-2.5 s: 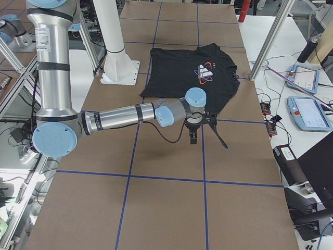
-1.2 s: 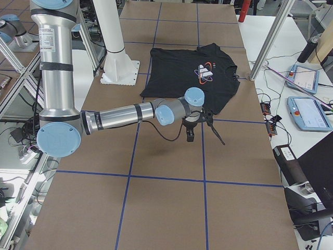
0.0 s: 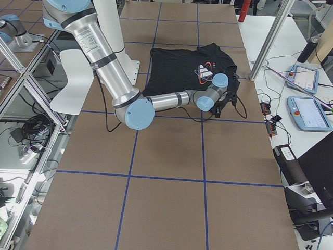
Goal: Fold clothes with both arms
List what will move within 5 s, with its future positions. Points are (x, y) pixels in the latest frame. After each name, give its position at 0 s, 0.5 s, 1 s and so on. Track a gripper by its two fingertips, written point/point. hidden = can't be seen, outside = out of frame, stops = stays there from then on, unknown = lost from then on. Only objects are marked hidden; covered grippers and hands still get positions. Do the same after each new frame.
robot's left gripper: outside outside outside outside outside outside outside outside (202, 8)/(198, 11) (213, 27)/(209, 30) (211, 39)/(209, 41)
robot's right gripper: (216, 106)/(216, 117) (216, 108)/(216, 118) (216, 111)/(216, 116) (218, 112)/(218, 112) (219, 97)/(219, 97) (213, 80)/(213, 80) (213, 77)/(213, 77) (215, 77)/(214, 78) (213, 69)/(212, 78) (203, 75)/(202, 86) (201, 76)/(200, 88)

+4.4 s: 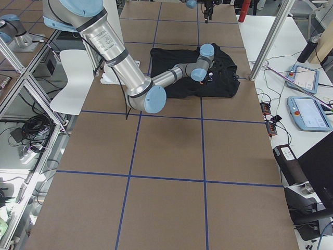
robot's left gripper: (212, 25)/(208, 28) (211, 37)/(209, 40) (211, 41)/(210, 43) (213, 42)/(212, 44) (214, 43)/(213, 45) (214, 44)/(213, 45) (214, 44)/(214, 44) (216, 41)/(216, 41) (217, 52)/(217, 52) (219, 54)/(220, 55) (211, 48)/(212, 49)
robot's right gripper: (205, 74)/(203, 85) (201, 76)/(200, 88) (201, 77)/(200, 89) (199, 81)/(197, 92) (199, 82)/(197, 94) (199, 83)/(197, 94) (199, 83)/(197, 94) (199, 83)/(197, 95) (199, 84)/(197, 96) (199, 85)/(197, 96) (195, 83)/(190, 94)

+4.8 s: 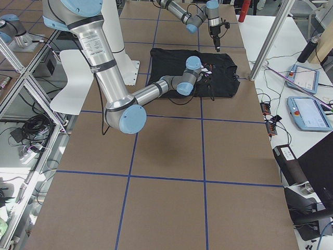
robot's left gripper: (215, 51)/(216, 52) (205, 43)/(206, 44) (204, 42)/(205, 43) (203, 42)/(205, 43) (203, 42)/(205, 43) (203, 42)/(204, 43) (203, 42)/(204, 43) (203, 42)/(204, 43) (203, 42)/(204, 43) (203, 42)/(204, 43) (199, 37)/(200, 38)
robot's right gripper: (199, 84)/(196, 95) (178, 84)/(172, 94) (157, 87)/(150, 96) (149, 89)/(142, 97) (147, 90)/(141, 97) (146, 91)/(141, 97) (145, 91)/(140, 97) (145, 92)/(140, 98) (144, 93)/(140, 97) (143, 95)/(143, 95) (142, 94)/(142, 94)

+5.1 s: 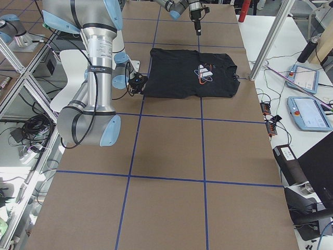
black printed t-shirt: (190, 74) (187, 76) (185, 77) (185, 77) (185, 77) (185, 77) (185, 77) (185, 77) (185, 77) (185, 77) (181, 75)
robot's left gripper: (197, 36)/(198, 36) (177, 35)/(179, 35) (158, 44)/(160, 46) (152, 48)/(154, 50) (150, 50)/(151, 52) (150, 51)/(151, 52) (149, 50)/(150, 52) (148, 51)/(149, 52) (147, 52)/(148, 53) (148, 52)/(148, 52) (148, 49)/(148, 49)
robot's right gripper: (142, 94)/(141, 94) (136, 94)/(136, 94) (133, 93)/(133, 93) stops

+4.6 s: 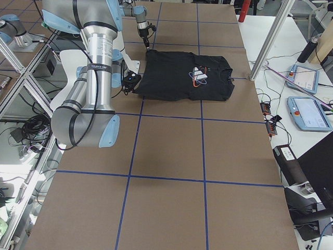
black printed t-shirt: (185, 77) (181, 75) (176, 74) (178, 74) (185, 74) (191, 74) (194, 74) (197, 73) stops
robot's left gripper: (148, 52)/(148, 52) (147, 48)/(147, 48) (139, 42)/(139, 42) (148, 37)/(148, 37) (166, 31)/(166, 31) (184, 36)/(184, 36) (196, 42)/(196, 42) (202, 45)/(202, 45) (205, 47)/(205, 47) (206, 46)/(207, 47) (208, 42)/(210, 43)
robot's right gripper: (134, 92)/(134, 93) (133, 92)/(133, 92) (130, 88)/(130, 88) (138, 80)/(138, 80) (163, 76)/(163, 76) (188, 80)/(188, 80) (204, 85)/(204, 85) (214, 91)/(214, 92) (217, 94)/(217, 94) (219, 92)/(218, 93) (212, 84)/(207, 90)

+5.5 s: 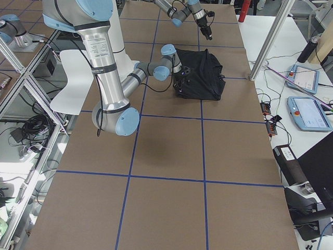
robot's right gripper: (187, 86)/(181, 93) (180, 89)/(174, 96) (178, 90)/(172, 96) (176, 93)/(175, 94) (175, 94)/(175, 94) (173, 94)/(173, 94) (155, 90)/(155, 90) (153, 88)/(151, 89) (170, 85)/(163, 91) (178, 89)/(169, 96) (181, 92)/(171, 99)

